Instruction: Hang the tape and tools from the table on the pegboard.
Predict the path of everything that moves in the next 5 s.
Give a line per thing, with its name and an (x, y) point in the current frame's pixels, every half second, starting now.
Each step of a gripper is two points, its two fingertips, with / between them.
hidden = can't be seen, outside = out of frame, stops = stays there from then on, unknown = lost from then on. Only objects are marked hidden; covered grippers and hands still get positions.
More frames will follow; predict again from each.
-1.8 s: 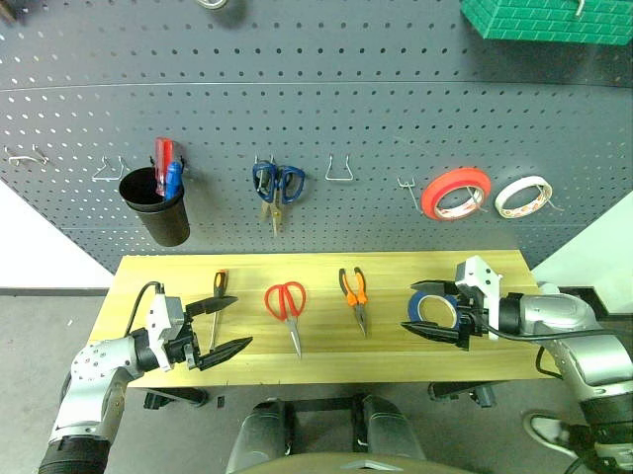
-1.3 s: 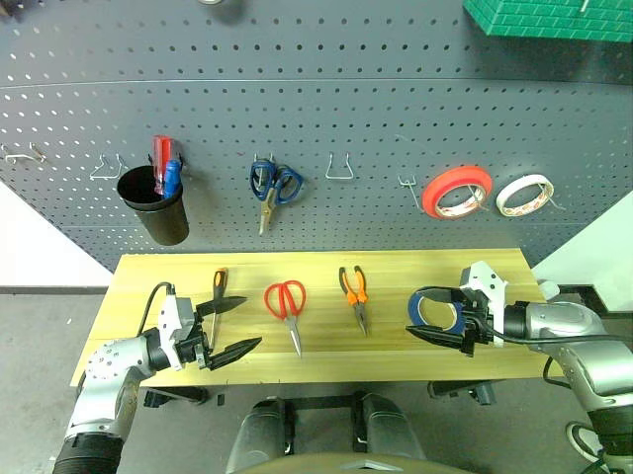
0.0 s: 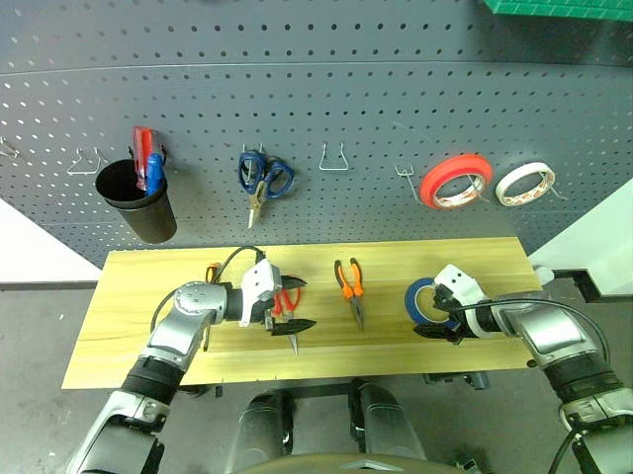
blue tape roll: (431, 303) (428, 296) (428, 294) (429, 294) (421, 290) (413, 290) (413, 234) (406, 208) (395, 203) (385, 199) (382, 198)
left gripper: (307, 283)/(316, 322) (317, 283)/(326, 321) (318, 282)/(328, 321) (316, 282)/(325, 321) (315, 281)/(324, 321) (315, 277)/(321, 320) (301, 260)/(306, 305) (293, 247)/(300, 293) (290, 236)/(298, 282) (286, 226)/(297, 272) (280, 243)/(294, 288)
right gripper: (433, 305)/(413, 330) (423, 304)/(404, 328) (422, 300)/(401, 323) (423, 298)/(407, 319) (417, 298)/(407, 312) (406, 301)/(398, 312) (400, 252)/(390, 264) (395, 226)/(379, 240) (392, 215)/(367, 231) (388, 204)/(354, 222) (377, 257)/(358, 285)

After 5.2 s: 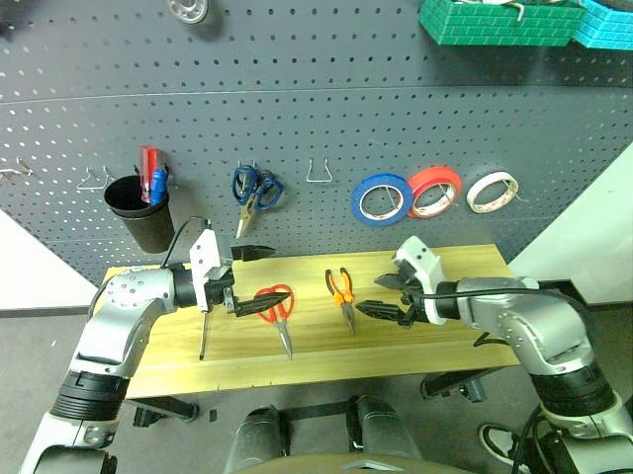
blue tape roll: (382, 199) (399, 192) (404, 181) (405, 176) (407, 177) (411, 177) (411, 177) (404, 188) (393, 196) (386, 197) (383, 196)
orange-handled pliers: (344, 297) (351, 291) (351, 286) (351, 282) (346, 278) (355, 276) (359, 264) (354, 192) (346, 118) (330, 113) (320, 118)
red-handled scissors: (278, 315) (284, 306) (282, 300) (282, 297) (282, 296) (282, 296) (283, 297) (282, 304) (280, 310) stops
black and orange screwdriver: (207, 308) (213, 296) (209, 290) (208, 287) (208, 286) (208, 286) (208, 286) (209, 294) (209, 300) stops
left gripper: (276, 251)/(291, 294) (259, 272)/(276, 311) (259, 267)/(275, 304) (258, 275)/(274, 313) (256, 279)/(271, 317) (258, 276)/(272, 316) (258, 271)/(269, 318) (249, 246)/(264, 296) (239, 208)/(258, 255) (227, 177)/(249, 223) (216, 153)/(242, 198)
right gripper: (374, 280)/(355, 306) (369, 282)/(345, 297) (361, 273)/(343, 283) (353, 271)/(341, 277) (346, 275)/(338, 280) (354, 273)/(346, 279) (358, 265)/(350, 271) (352, 197)/(342, 203) (341, 125)/(329, 131) (326, 119)/(314, 121) (317, 124)/(304, 126)

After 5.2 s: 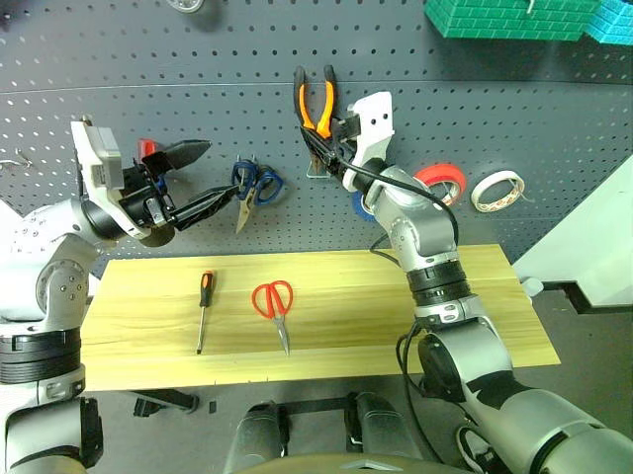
blue tape roll: (382, 196) (382, 196) (382, 196) (389, 194) (399, 191) (400, 188) (400, 186) (399, 186) (395, 185) (386, 184) (386, 184)
orange-handled pliers: (316, 120) (319, 154) (320, 160) (328, 158) (337, 153) (337, 150) (337, 148) (335, 148) (331, 148) (321, 148) (321, 148)
black and orange screwdriver: (205, 302) (206, 301) (205, 301) (208, 297) (213, 291) (211, 289) (210, 288) (210, 288) (208, 290) (201, 294) (201, 294)
left gripper: (212, 143)/(239, 188) (212, 152)/(239, 193) (212, 186)/(237, 225) (217, 228)/(247, 257) (225, 265)/(261, 283) (221, 291)/(267, 303) (225, 307)/(273, 316) (237, 310)/(278, 317) (248, 313)/(280, 318) (245, 309)/(265, 314) (230, 305)/(248, 312)
right gripper: (314, 126)/(301, 128) (330, 124)/(296, 135) (363, 100)/(325, 131) (367, 173)/(341, 208) (365, 260)/(355, 298) (376, 262)/(375, 304) (383, 262)/(388, 306) (385, 258)/(390, 303) (386, 255)/(391, 301) (384, 253)/(389, 299) (382, 252)/(387, 297)

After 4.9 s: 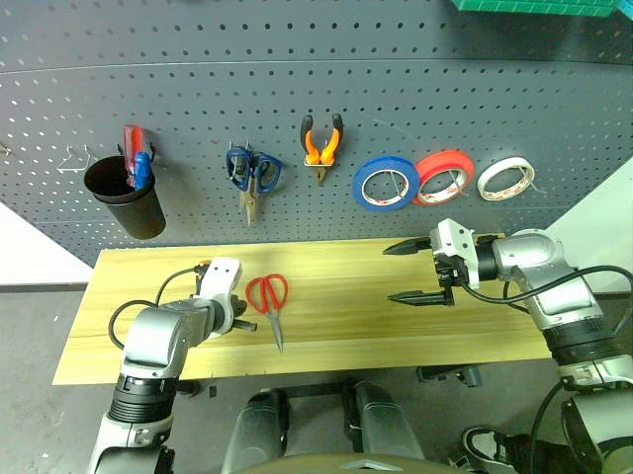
blue tape roll: (386, 184) (384, 184) (382, 184) (381, 186) (383, 186) (384, 186) (384, 186) (390, 190) (400, 199) (398, 205) (390, 206)
orange-handled pliers: (321, 148) (319, 149) (317, 150) (317, 151) (319, 151) (320, 151) (320, 151) (329, 155) (342, 163) (340, 170) (332, 173)
red-handled scissors: (270, 305) (270, 305) (270, 305) (269, 305) (272, 303) (279, 288) (265, 281) (216, 267) (196, 255) (223, 241) (231, 237)
black and orange screwdriver: (201, 294) (200, 295) (200, 295) (200, 296) (201, 296) (201, 296) (201, 297) (207, 296) (217, 297) (217, 302) (213, 305)
left gripper: (229, 299)/(244, 304) (242, 308)/(271, 313) (255, 312)/(291, 315) (263, 318)/(280, 321) (265, 317)/(272, 319) (264, 308)/(272, 311) (247, 302)/(254, 306) (205, 291)/(214, 297) (194, 277)/(203, 285) (219, 262)/(227, 270) (225, 257)/(232, 264)
right gripper: (382, 252)/(387, 297) (384, 249)/(389, 295) (386, 246)/(391, 292) (386, 245)/(390, 290) (385, 244)/(389, 289) (383, 242)/(387, 287) (384, 238)/(387, 284) (387, 218)/(389, 264) (390, 193)/(391, 241) (392, 188)/(393, 239) (393, 195)/(394, 245)

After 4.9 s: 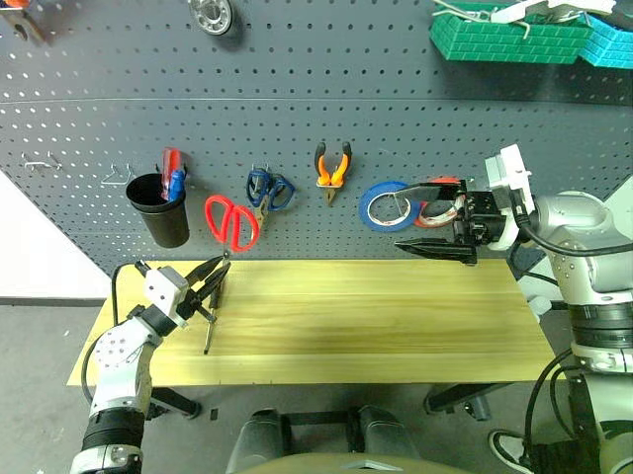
red-handled scissors: (229, 235) (238, 244) (263, 195) (253, 204) (267, 225) (288, 178) (277, 201) (250, 207) (258, 202) (254, 205) (263, 203)
left gripper: (224, 256)/(230, 263) (231, 261)/(239, 269) (256, 221)/(263, 230) (245, 231)/(253, 236) (261, 247)/(269, 253) (280, 205)/(288, 210) (267, 230)/(275, 234) (244, 235)/(252, 239) (254, 226)/(263, 230) (228, 226)/(279, 231) (199, 252)/(242, 269)
right gripper: (393, 194)/(394, 244) (395, 199)/(396, 249) (395, 200)/(396, 250) (396, 201)/(397, 251) (395, 195)/(396, 246) (397, 200)/(398, 251) (396, 202)/(398, 253) (396, 204)/(397, 255) (395, 204)/(397, 255) (395, 203)/(396, 254) (393, 217)/(398, 267)

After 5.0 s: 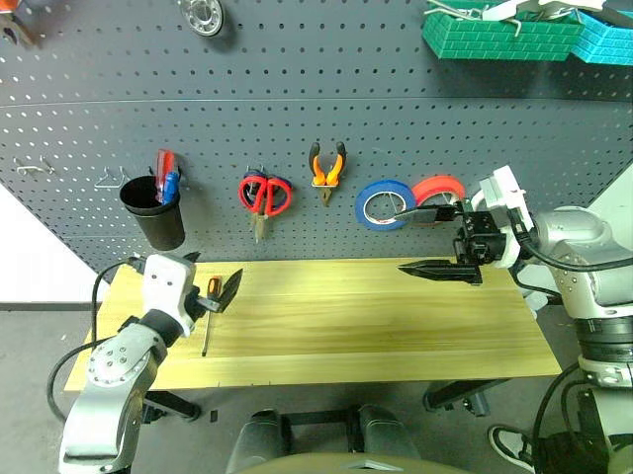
blue tape roll: (385, 204) (399, 201) (405, 194) (411, 184) (411, 184) (411, 184) (411, 184) (407, 194) (401, 202) stops
orange-handled pliers: (326, 172) (339, 166) (344, 157) (348, 145) (348, 144) (347, 144) (348, 145) (345, 156) (343, 167) stops
red-handled scissors: (263, 203) (273, 196) (269, 189) (265, 178) (263, 177) (267, 178) (272, 179) (270, 188) (269, 196) (274, 197) (277, 197)
black and orange screwdriver: (211, 307) (216, 299) (215, 292) (214, 284) (213, 284) (212, 293) (214, 310) (240, 246) (166, 102) (156, 116) (156, 142)
left gripper: (199, 252)/(242, 269) (166, 276)/(220, 277) (170, 271)/(220, 275) (179, 269)/(222, 273) (196, 267)/(221, 269) (210, 275)/(224, 278) (220, 287)/(233, 292) (240, 224)/(257, 235) (147, 76)/(186, 88) (129, 83)/(176, 95) (122, 102)/(175, 115)
right gripper: (393, 217)/(398, 267) (380, 235)/(388, 282) (330, 260)/(330, 303) (309, 260)/(307, 301) (313, 256)/(310, 297) (322, 254)/(322, 294) (332, 245)/(333, 287) (345, 233)/(349, 279) (347, 201)/(355, 252) (349, 190)/(356, 242) (349, 190)/(355, 242)

